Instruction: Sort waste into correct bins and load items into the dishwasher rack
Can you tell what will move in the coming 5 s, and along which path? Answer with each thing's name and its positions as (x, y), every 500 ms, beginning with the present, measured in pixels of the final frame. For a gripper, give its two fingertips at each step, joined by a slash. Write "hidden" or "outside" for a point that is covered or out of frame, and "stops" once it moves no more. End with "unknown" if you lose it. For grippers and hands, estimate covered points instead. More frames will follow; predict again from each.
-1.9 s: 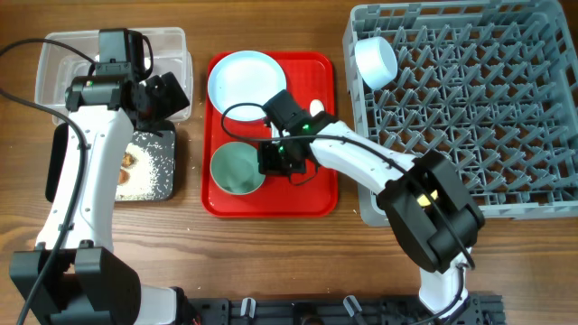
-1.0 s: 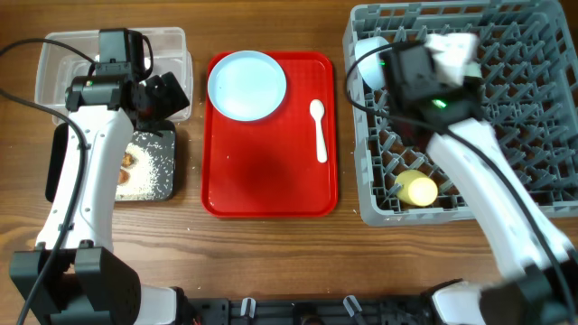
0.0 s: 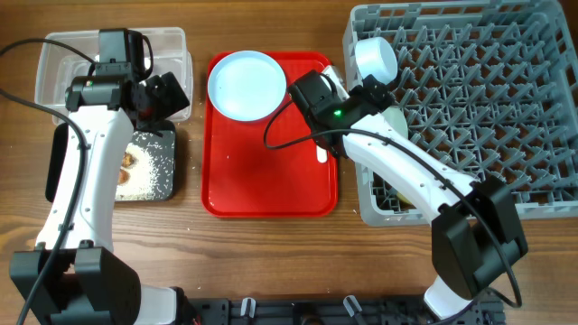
light blue plate: (247, 86) (247, 86) (247, 86) (245, 117) (269, 116) (310, 92) (310, 92) (310, 92) (290, 111) (274, 125) (274, 125)
robot's right gripper: (353, 117)/(384, 88) (257, 88)/(287, 70) (269, 106)/(287, 106) (276, 121)/(276, 121) (343, 53)/(344, 53) (348, 49)/(373, 52) (282, 104)/(304, 101) (277, 113)/(293, 113) (242, 144)/(256, 142) (269, 137)/(288, 137) (301, 134)/(319, 137)

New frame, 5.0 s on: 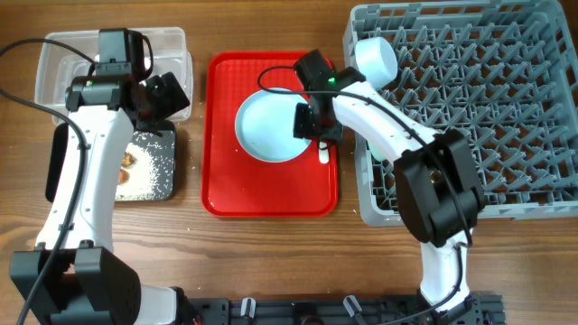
light blue plate: (274, 125) (270, 118) (267, 110) (384, 67) (450, 49) (441, 70) (436, 82) stops
robot's right gripper: (301, 134)/(319, 137) (302, 138)/(307, 140) (309, 110)/(309, 110) (488, 25)/(489, 25) (486, 42)/(486, 42) (450, 53)/(454, 51) (390, 50)/(442, 36) (304, 46)/(342, 32) (274, 66)/(309, 63) (294, 90)/(323, 92) (310, 98)/(327, 101)

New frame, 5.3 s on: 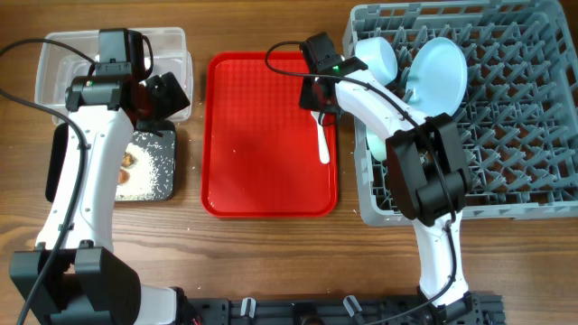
white plastic spoon: (320, 131) (317, 133) (315, 134) (312, 125) (309, 117) (306, 108) (391, 134) (461, 154) (464, 154) hidden hidden
robot's right gripper: (309, 100)/(325, 104) (300, 109)/(320, 113) (301, 109)/(317, 113) (302, 108)/(304, 109) (304, 109)/(305, 110) (312, 80)/(313, 81) (511, 106)/(512, 107) (494, 125)/(500, 141) (450, 119)/(495, 138) (442, 145)/(491, 160) (421, 113)/(479, 101)

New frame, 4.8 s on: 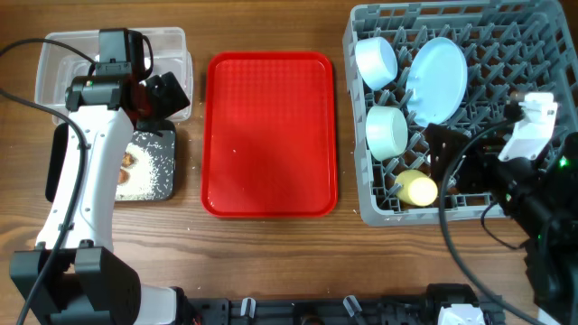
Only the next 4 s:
robot's left gripper: (134, 122)/(177, 99) (134, 122)/(177, 99) (134, 121)/(177, 99) (134, 121)/(177, 99) (114, 98)/(160, 76) (130, 133)/(182, 129) (145, 168)/(192, 165) (146, 173)/(193, 170) (147, 173)/(193, 171)
robot's right gripper: (429, 124)/(484, 122) (412, 150)/(465, 138) (412, 165)/(459, 163) stops

